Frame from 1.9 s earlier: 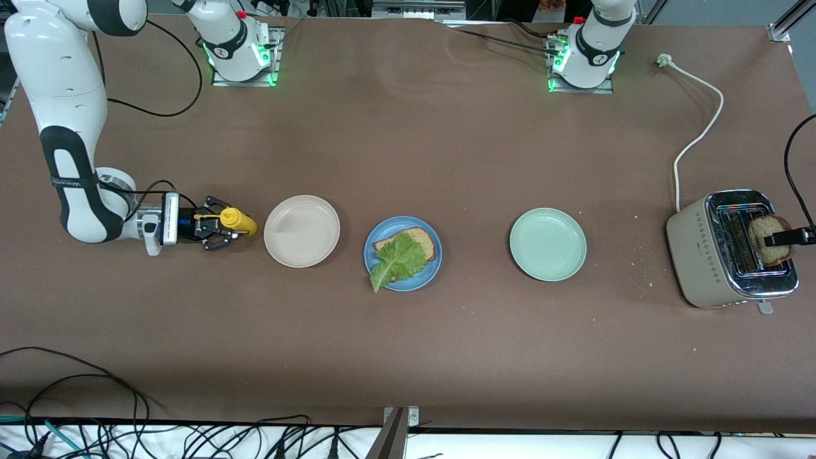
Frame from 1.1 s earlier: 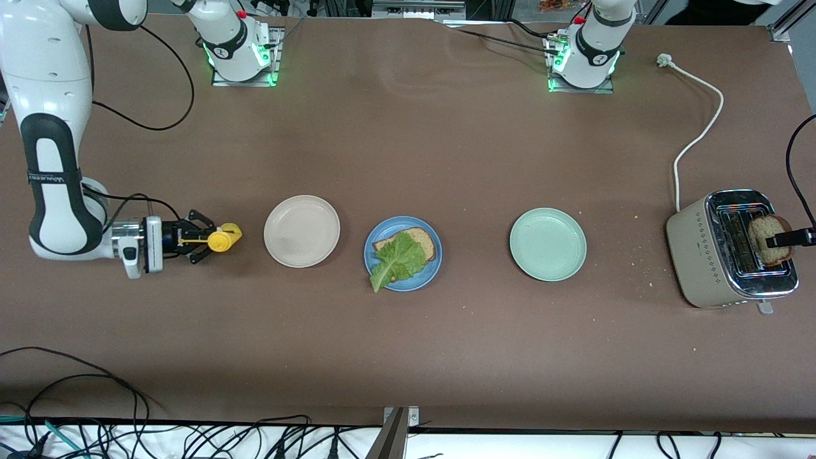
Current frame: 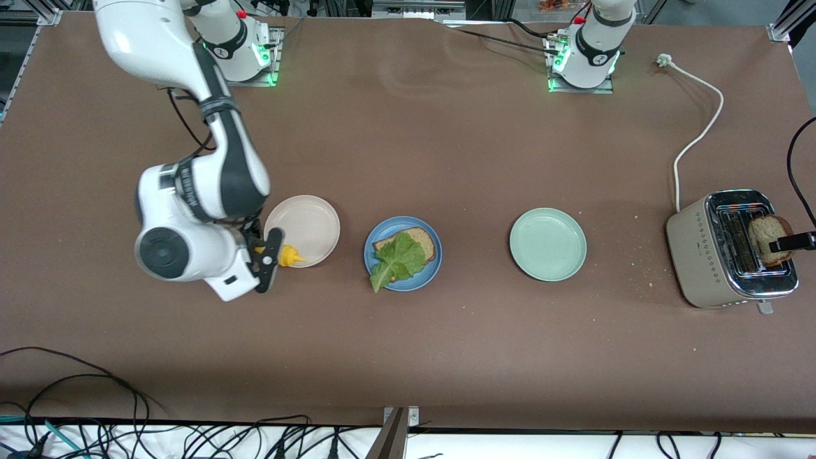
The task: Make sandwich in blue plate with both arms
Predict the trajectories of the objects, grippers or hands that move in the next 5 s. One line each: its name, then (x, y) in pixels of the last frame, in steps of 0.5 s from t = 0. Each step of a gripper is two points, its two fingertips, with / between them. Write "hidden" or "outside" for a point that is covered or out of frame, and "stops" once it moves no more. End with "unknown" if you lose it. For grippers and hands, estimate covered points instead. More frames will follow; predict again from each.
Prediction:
yellow mustard bottle: (272, 252) (269, 245) (314, 238) (324, 236) (304, 242) (286, 254) (255, 246) (230, 237) (226, 225) (226, 221) (230, 220)
robot's left gripper: (773, 247)/(812, 244) (772, 248)/(811, 245) (772, 248)/(812, 245) (772, 248)/(812, 245) (772, 248)/(812, 245) (771, 249)/(811, 246) (771, 249)/(811, 246) (771, 249)/(811, 246) (770, 249)/(810, 246) (759, 246)/(796, 243) (765, 244)/(780, 243)
robot's right gripper: (257, 249)/(258, 246) (266, 249)/(267, 246) (302, 242)/(302, 239) (316, 240)/(316, 237) (293, 245)/(294, 242) (268, 254)/(269, 250) (250, 255)/(250, 251) (232, 239)/(231, 235) (233, 224)/(232, 221) (236, 223)/(235, 220) (242, 228)/(237, 215)

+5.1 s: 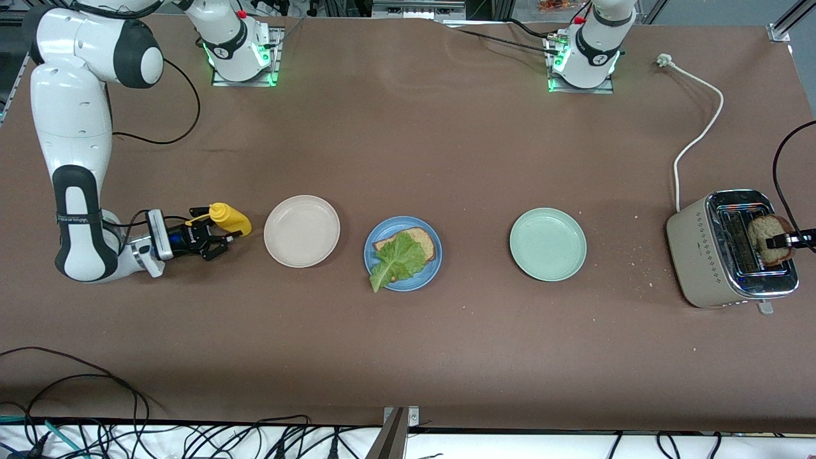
toasted bread slice: (769, 241) (773, 242) (779, 239) (774, 224) (716, 214) (615, 217) (492, 240) (421, 251) (395, 250) stops
robot's left gripper: (768, 243)/(779, 242) (777, 246)/(782, 246) (786, 242)/(791, 242) (790, 220)/(795, 220) (728, 211)/(732, 211) (630, 215)/(633, 214) (497, 238)/(501, 237) (429, 248)/(432, 247) (401, 245)/(404, 244) stops
robot's right gripper: (241, 231)/(236, 213) (210, 241)/(203, 209) (179, 238)/(171, 205) (146, 242)/(141, 209) (133, 240)/(130, 212) (109, 234)/(124, 213) (99, 209)/(132, 199) (91, 181)/(135, 183) (80, 169)/(126, 172) (66, 168)/(109, 169) (62, 169)/(106, 169)

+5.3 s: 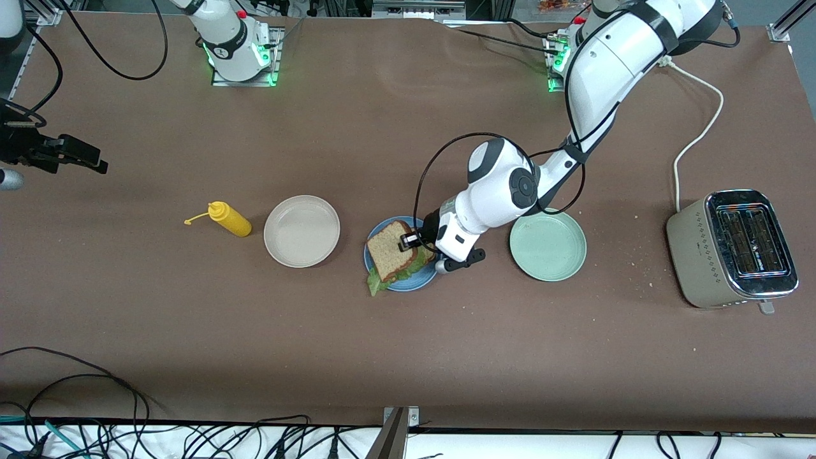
robot's left gripper: (399, 246)/(402, 245) (405, 248)/(410, 246) (405, 254)/(425, 248) (417, 264)/(442, 253) (448, 268)/(477, 258) (524, 252)/(560, 245) (613, 231)/(659, 225) (641, 219)/(688, 211) (652, 215)/(699, 204) (660, 208)/(708, 197) (660, 208)/(707, 197)

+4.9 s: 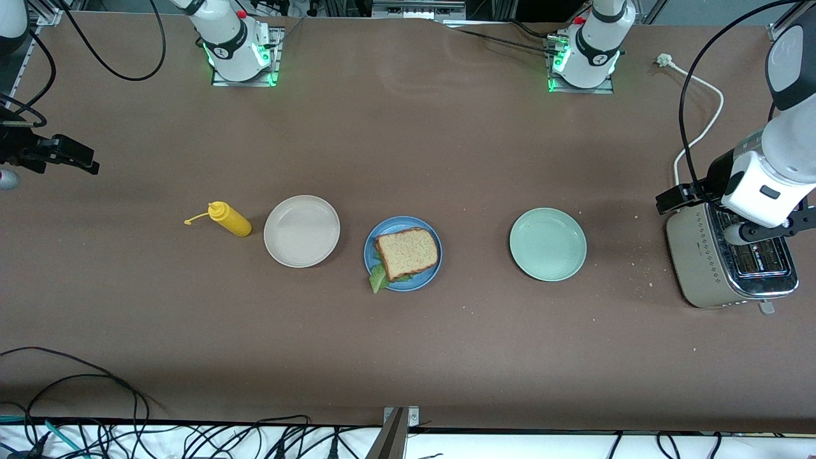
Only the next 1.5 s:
robot's right gripper: (45, 169)/(94, 170) (39, 169)/(90, 170) (20, 171)/(74, 172) (29, 173)/(81, 173)

